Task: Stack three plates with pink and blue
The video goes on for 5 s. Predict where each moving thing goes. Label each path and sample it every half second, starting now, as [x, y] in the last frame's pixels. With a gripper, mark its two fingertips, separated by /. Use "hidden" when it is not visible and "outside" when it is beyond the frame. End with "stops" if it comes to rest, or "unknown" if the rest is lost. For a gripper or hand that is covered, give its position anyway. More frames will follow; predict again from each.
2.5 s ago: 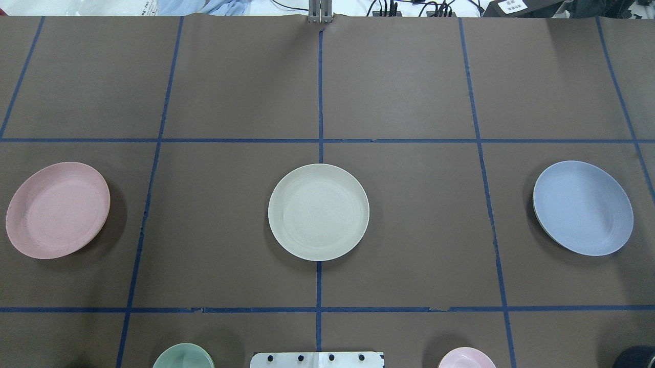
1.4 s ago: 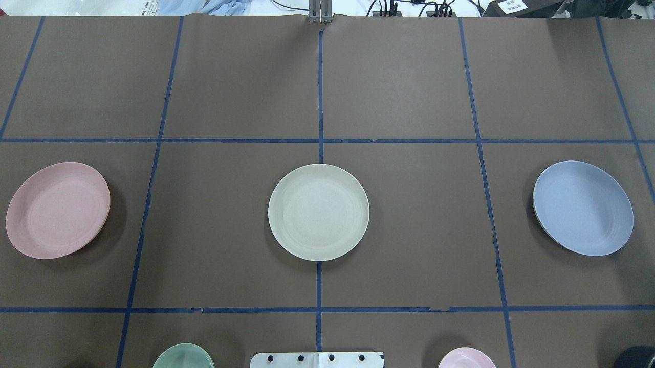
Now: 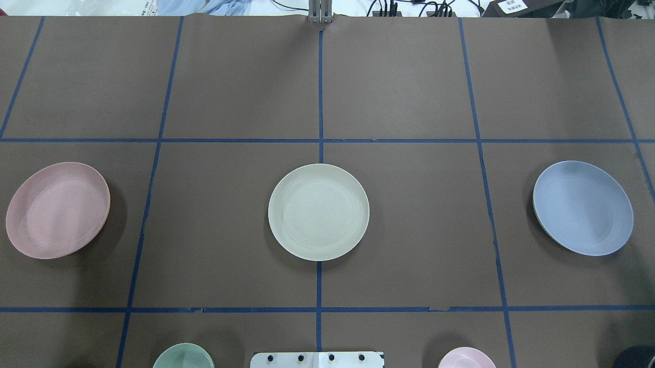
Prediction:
pink plate: [57, 210] [57, 210] [58, 210] [71, 218] [102, 209] [160, 192] [282, 199] [318, 210] stops
robot's left gripper: outside outside/[19, 189] [10, 200]/[34, 206] [31, 204]/[33, 204] [50, 195]/[51, 196] [108, 172]/[109, 172] [229, 189]/[231, 189] [269, 202]/[271, 202] [258, 198]/[276, 196] [160, 154]/[194, 165] [19, 112]/[53, 136]
robot's right gripper: outside outside outside outside outside outside outside outside outside outside [627, 199]/outside

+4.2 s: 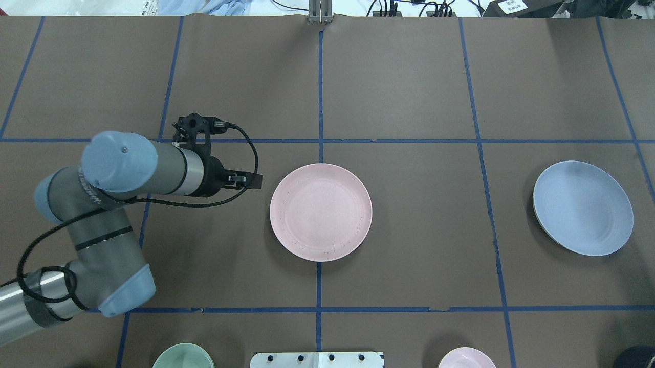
blue plate: [583, 208] [583, 208] [583, 208] [583, 208] [583, 208] [567, 204] [523, 187] [449, 160] [353, 171] [333, 199] [320, 216]
robot's left gripper: [224, 179]/[254, 182] [79, 127]/[112, 146] outside/[32, 136] outside/[28, 136] outside/[27, 136] outside/[25, 134] outside outside outside stops
robot's right gripper: outside [636, 191]/outside [625, 204]/outside [626, 209]/[651, 207] [618, 208]/[640, 206] [613, 198]/[616, 198] [575, 169]/[576, 169] [496, 142]/[497, 142] [401, 161]/[403, 162] [370, 197]/[372, 197] [365, 199]/[377, 199]

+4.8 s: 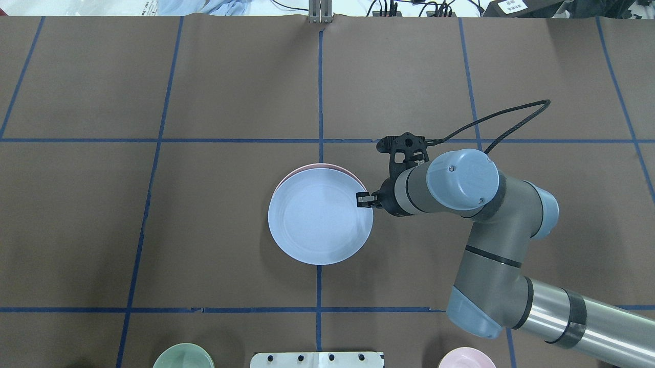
robot's right gripper: [367, 201]/[372, 200] [375, 183]/[404, 182] [438, 136]/[478, 129] [543, 119]/[581, 105] outside outside outside outside outside outside outside

